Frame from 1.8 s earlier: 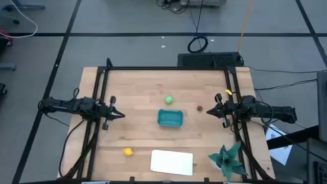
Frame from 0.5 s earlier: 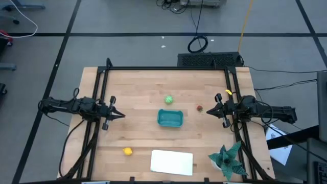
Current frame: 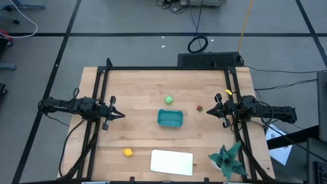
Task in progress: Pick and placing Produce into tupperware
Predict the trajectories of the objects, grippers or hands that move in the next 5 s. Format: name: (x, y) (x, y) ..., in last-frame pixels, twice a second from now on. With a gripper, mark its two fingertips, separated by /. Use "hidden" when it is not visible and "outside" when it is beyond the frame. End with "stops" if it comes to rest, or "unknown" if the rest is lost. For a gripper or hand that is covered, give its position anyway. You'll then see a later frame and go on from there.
robot's left gripper: (125, 116)/(125, 117) (125, 116)/(125, 117) (125, 116)/(125, 117) (125, 116)/(125, 117) (125, 116)/(125, 117) (125, 115)/(125, 116) (124, 113)/(124, 114) (124, 112)/(124, 113) (124, 113)/(124, 114) (127, 117)/(127, 118) (134, 121)/(134, 122)

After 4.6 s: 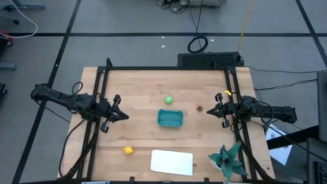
robot's left gripper: (129, 118)/(129, 119) (134, 122)/(134, 123) (137, 130)/(136, 131) (135, 139)/(135, 140) (131, 142)/(130, 143) (127, 145)/(127, 146) (126, 147)/(126, 148) (127, 146)/(126, 147) (127, 146)/(127, 147) (129, 144)/(128, 152) (129, 141)/(128, 154)

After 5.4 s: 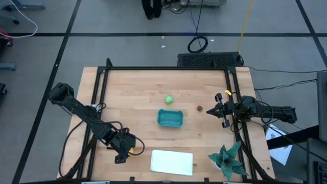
yellow lemon: (129, 151) (129, 151) (129, 151) (129, 151) (129, 151) (128, 152) (130, 151) (132, 148) (132, 138) (132, 129) (129, 115)
robot's left gripper: (131, 144)/(129, 157) (132, 144)/(130, 157) (131, 145)/(129, 157) (131, 144)/(129, 156) (131, 146)/(129, 156) (131, 150)/(129, 156) (131, 149)/(129, 157) (135, 143)/(132, 151) (134, 137)/(131, 145) (135, 124)/(133, 132) (131, 109)/(131, 117)

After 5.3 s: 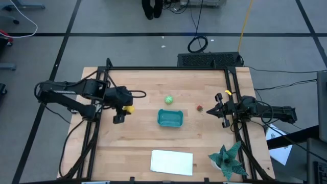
yellow lemon: (129, 109) (135, 102) (146, 98) (157, 96) (166, 95) (170, 97) (171, 100) (170, 107) (169, 112) (169, 114) (168, 115)
robot's left gripper: (131, 106)/(131, 113) (138, 99)/(138, 106) (148, 95)/(147, 102) (159, 93)/(159, 100) (168, 93)/(167, 99) (174, 93)/(173, 99) (172, 99)/(170, 105) (171, 106)/(168, 112) (171, 111)/(167, 116) (170, 113)/(166, 118) (171, 114)/(168, 120)

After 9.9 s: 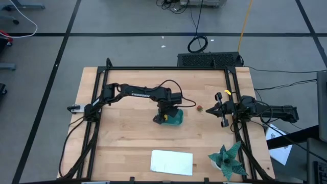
robot's left gripper: (168, 114)/(164, 121) (169, 112)/(165, 119) (167, 111)/(163, 118) (169, 109)/(165, 116) (168, 109)/(166, 112) (167, 110)/(167, 111) (165, 100)/(165, 101) (154, 90)/(154, 90) (143, 86)/(143, 86) (133, 85)/(133, 85) (121, 82)/(121, 82)

